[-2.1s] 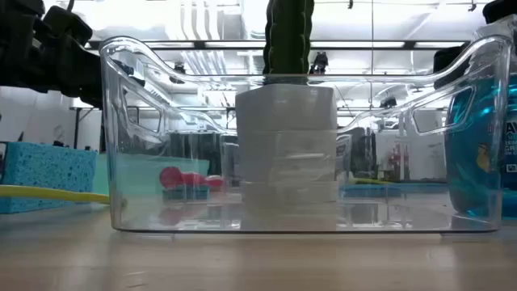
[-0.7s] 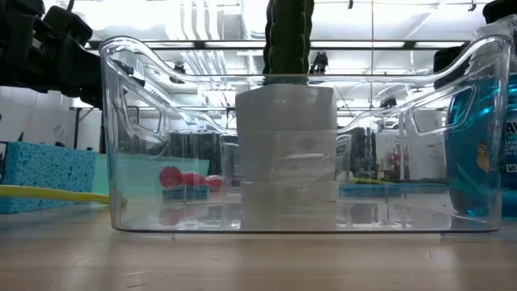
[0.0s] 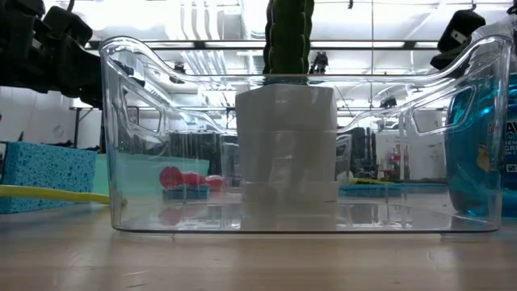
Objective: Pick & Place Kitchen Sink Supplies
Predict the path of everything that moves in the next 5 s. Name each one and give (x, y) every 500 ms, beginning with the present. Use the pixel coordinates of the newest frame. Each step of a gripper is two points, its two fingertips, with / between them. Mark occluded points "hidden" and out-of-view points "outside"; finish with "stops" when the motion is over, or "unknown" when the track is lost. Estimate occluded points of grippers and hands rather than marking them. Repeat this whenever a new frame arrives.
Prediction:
robot's right gripper: (429, 70)/(429, 70) outside outside (420, 24)/(418, 34) (413, 50)/(416, 66) (409, 97)/(413, 97) (408, 126)/(425, 130) (415, 151)/(434, 152) (420, 175)/(437, 175) (420, 186)/(436, 186) (421, 187)/(425, 188)

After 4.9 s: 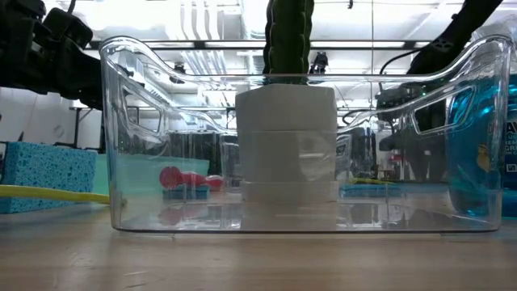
blue sponge: (418, 188) (415, 188) (409, 168) (396, 142) (369, 116) hidden hidden hidden hidden hidden hidden
robot's right gripper: (419, 188)/(428, 188) (417, 182)/(418, 182) (420, 157)/(420, 157) (413, 134)/(413, 134) (378, 104)/(378, 105) (345, 97)/(345, 98) (317, 109)/(317, 109) (307, 133)/(307, 133) (307, 147)/(307, 147) (301, 146)/(301, 147) (301, 148)/(302, 149)

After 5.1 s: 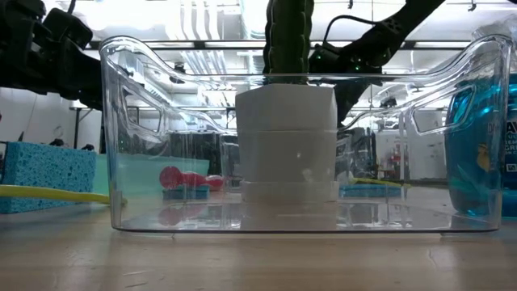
robot's right gripper: (302, 149)/(303, 150) (297, 142)/(305, 149) (316, 115)/(324, 121) (367, 103)/(378, 110) (394, 135)/(419, 145) (387, 163)/(411, 175) (385, 174)/(407, 187) (383, 179)/(405, 192) (380, 183)/(402, 196) (377, 192)/(391, 199) (390, 192)/(390, 192)

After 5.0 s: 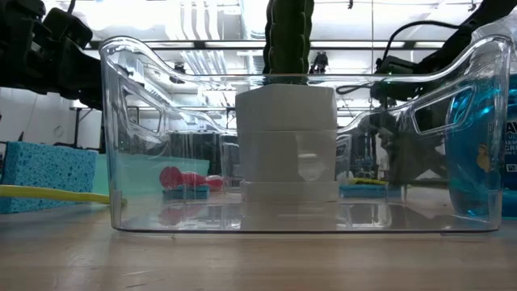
blue sponge: (369, 191) (371, 154) (358, 113) (341, 91) hidden hidden hidden hidden hidden hidden hidden
robot's right gripper: (390, 192)/(390, 192) (393, 152)/(393, 152) (385, 111)/(385, 111) (356, 93)/(356, 93) (319, 101)/(319, 101) (308, 126)/(308, 126) (312, 136)/(312, 136) (310, 137)/(311, 137) (312, 139)/(313, 139) (311, 145)/(311, 145) (307, 151)/(307, 151)

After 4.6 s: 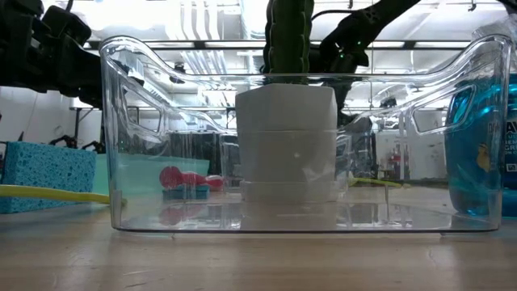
robot's right gripper: (311, 147)/(311, 147) (305, 150)/(305, 151) (307, 159)/(307, 159) (308, 159)/(309, 159) (302, 152)/(312, 156) (299, 138)/(311, 145) (308, 107)/(318, 114) (341, 71)/(353, 85) (381, 24)/(387, 50) outside/(408, 20) outside/(420, 14)

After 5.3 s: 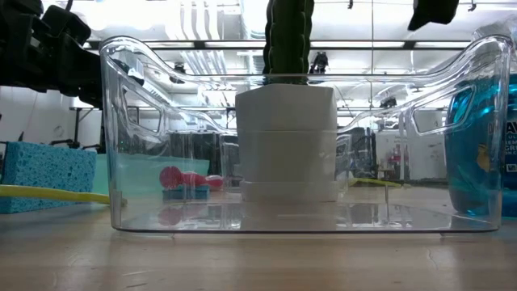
blue dish soap bottle: (493, 131) (493, 131) (493, 131) (493, 131) (493, 131) (493, 130) (493, 127) (506, 101) (509, 68) (515, 109) hidden
robot's right gripper: (411, 6)/(410, 34) (397, 22)/(402, 46) outside/(450, 29) outside/(479, 47) (511, 38)/(473, 73) (500, 49)/(476, 70) (497, 51)/(482, 64) (500, 19)/(488, 32) outside outside outside

